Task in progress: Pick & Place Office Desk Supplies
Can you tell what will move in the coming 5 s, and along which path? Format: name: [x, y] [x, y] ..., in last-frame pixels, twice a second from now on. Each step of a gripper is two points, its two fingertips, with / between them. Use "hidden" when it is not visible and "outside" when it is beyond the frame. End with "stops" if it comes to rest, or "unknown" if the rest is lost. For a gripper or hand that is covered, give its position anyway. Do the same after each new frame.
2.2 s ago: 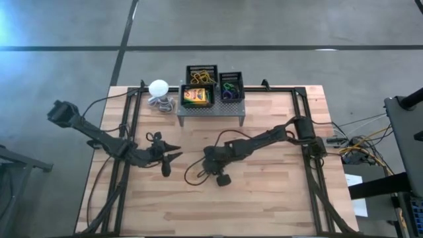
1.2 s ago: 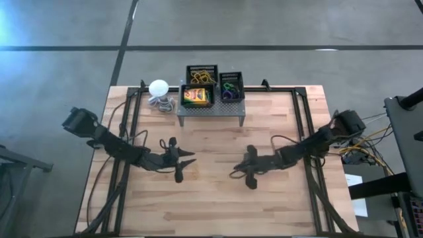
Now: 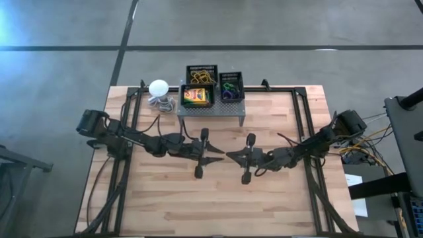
yellow rubber band: [225, 155] [225, 155] [225, 155] [217, 139] [213, 90] [211, 64] [209, 72] [204, 75] stops
robot's left gripper: [225, 154]/[224, 160] [225, 153]/[224, 158] [226, 155]/[226, 155] [218, 139]/[218, 139] [216, 73]/[216, 73] [214, 61]/[214, 61] [202, 70]/[202, 70] [190, 66]/[191, 68] [198, 78]/[199, 84] [195, 138]/[195, 144] [182, 155]/[183, 160]
robot's right gripper: [226, 154]/[226, 154] [226, 154]/[226, 154] [226, 155]/[226, 155] [239, 155]/[239, 150] [233, 160]/[234, 156] [230, 161]/[231, 158] [231, 162]/[231, 159] [231, 162]/[231, 160] [230, 156]/[230, 154] [217, 158]/[217, 153] [203, 171]/[200, 165]

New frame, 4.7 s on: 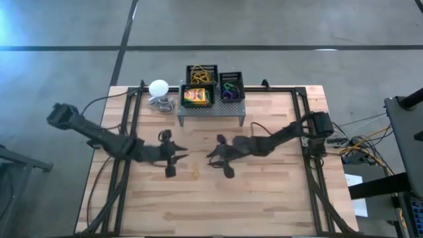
yellow rubber band: [196, 171] [196, 171] [196, 170] [197, 164] [196, 155] [195, 149] [194, 145] [193, 146] hidden hidden hidden
robot's left gripper: [188, 149]/[189, 154] [180, 156]/[182, 160] [180, 156]/[182, 160] [180, 156]/[181, 160] [187, 150]/[188, 154] [192, 139]/[193, 151] [202, 140]/[204, 149] [203, 150]/[203, 150] [193, 147]/[193, 147] [204, 109]/[204, 109] [200, 70]/[200, 70]
robot's right gripper: [208, 163]/[207, 157] [201, 172]/[197, 167] [198, 169]/[197, 167] [203, 168]/[203, 168] [199, 151]/[199, 151] [199, 145]/[199, 145] [194, 144]/[194, 144] [197, 146]/[197, 144] [222, 146]/[222, 143] [227, 151]/[227, 149] [224, 147]/[224, 145]

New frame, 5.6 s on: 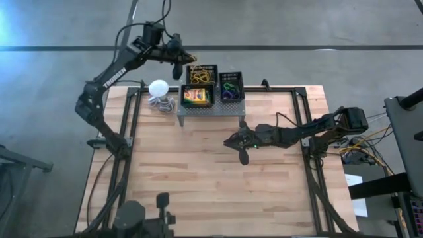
yellow rubber band: [195, 59] [186, 50] [192, 61] [198, 73] [197, 74] stops
robot's left gripper: [196, 60]/[196, 60] [188, 56]/[189, 56] [199, 59]/[199, 59] [199, 64]/[200, 66] [195, 72]/[197, 77] [192, 118]/[192, 118] [173, 141]/[173, 142] [160, 134]/[160, 135] [164, 140]/[163, 141] [167, 142]/[167, 143] [168, 141]/[167, 141]
robot's right gripper: [224, 145]/[224, 143] [223, 144]/[223, 143] [223, 143]/[223, 141] [223, 143]/[223, 141] [227, 142]/[228, 140] [248, 153]/[248, 151] [266, 145]/[265, 143] [271, 139]/[270, 137] [266, 141]/[266, 139] stops

